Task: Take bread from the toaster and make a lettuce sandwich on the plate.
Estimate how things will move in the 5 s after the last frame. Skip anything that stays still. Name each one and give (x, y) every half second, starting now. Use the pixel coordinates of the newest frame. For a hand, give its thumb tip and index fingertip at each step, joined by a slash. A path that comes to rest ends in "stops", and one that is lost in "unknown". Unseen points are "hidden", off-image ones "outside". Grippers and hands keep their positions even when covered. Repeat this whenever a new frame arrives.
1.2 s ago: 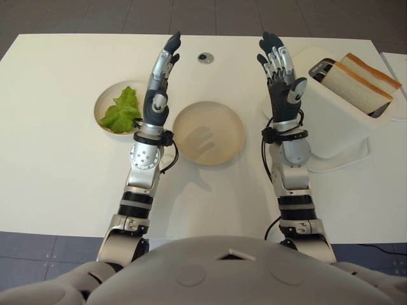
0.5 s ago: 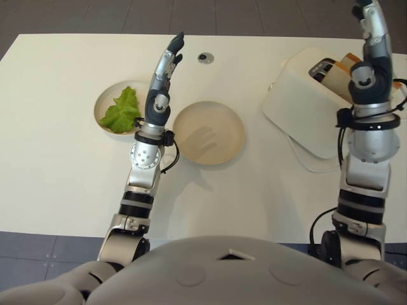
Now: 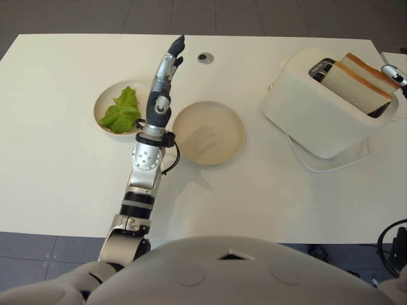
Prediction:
white bread slice: (364, 83) (360, 83) (363, 60) (330, 62) (225, 115) (205, 144) (204, 145) (206, 147) stops
white bread slice: (355, 90) (354, 90) (352, 90) (352, 90) (355, 89) (355, 89) (355, 89) (355, 89) (352, 88) (349, 88) (367, 37)
green lettuce leaf: (122, 112) (122, 112) (122, 112) (122, 112) (122, 112) (131, 109) (146, 102) (204, 135) (209, 138) stops
tan round plate: (209, 133) (209, 133) (209, 133) (209, 133) (209, 133) (205, 144) (205, 147) stops
left robot hand: (160, 107)/(184, 36) (164, 110)/(187, 39) (164, 108)/(185, 38) (159, 108)/(168, 46) (142, 111)/(126, 74) (139, 111)/(124, 84) (145, 105)/(141, 86) (196, 148)/(201, 129) (202, 154)/(208, 127) (205, 159)/(212, 122) (202, 145)/(208, 103)
right robot hand: (383, 69)/(406, 41) (364, 80)/(372, 58) (381, 51)/(387, 46) (353, 48)/(357, 50) (230, 99)/(232, 88) (215, 120)/(212, 102) (234, 106)/(222, 74) (277, 78)/(260, 28) (306, 86)/(306, 48) (333, 96)/(352, 72) (389, 24)/(395, 32)

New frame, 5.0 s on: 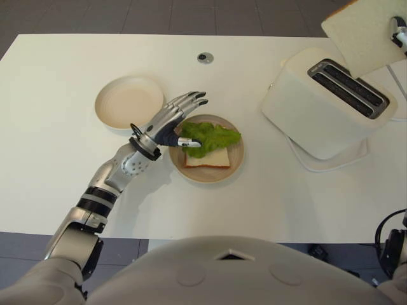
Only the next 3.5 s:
white bread slice: (207, 148) (207, 148) (207, 148) (206, 146) (214, 140) (211, 129) (208, 119) (205, 108)
white bread slice: (369, 33) (237, 94) (207, 142) (205, 142) (214, 137) (212, 125) (209, 114) (206, 102)
green lettuce leaf: (209, 138) (207, 138) (203, 139) (203, 133) (210, 131) (208, 121) (207, 111) (205, 102)
tan round plate: (207, 149) (207, 149) (207, 149) (208, 146) (215, 141) (213, 129) (211, 118) (209, 106)
left robot hand: (202, 144)/(208, 102) (86, 90)/(135, 18) (162, 156)/(207, 101) (190, 181)/(215, 144) (202, 180)/(223, 144) (194, 165)/(217, 122) (187, 151)/(211, 99) (179, 137)/(205, 76)
right robot hand: (393, 19)/(397, 29) (241, 86)/(247, 67) (207, 131)/(207, 116) (205, 132)/(207, 118) (226, 91)/(215, 76) (232, 93)/(222, 75) (238, 95)/(228, 75) (244, 97)/(235, 74)

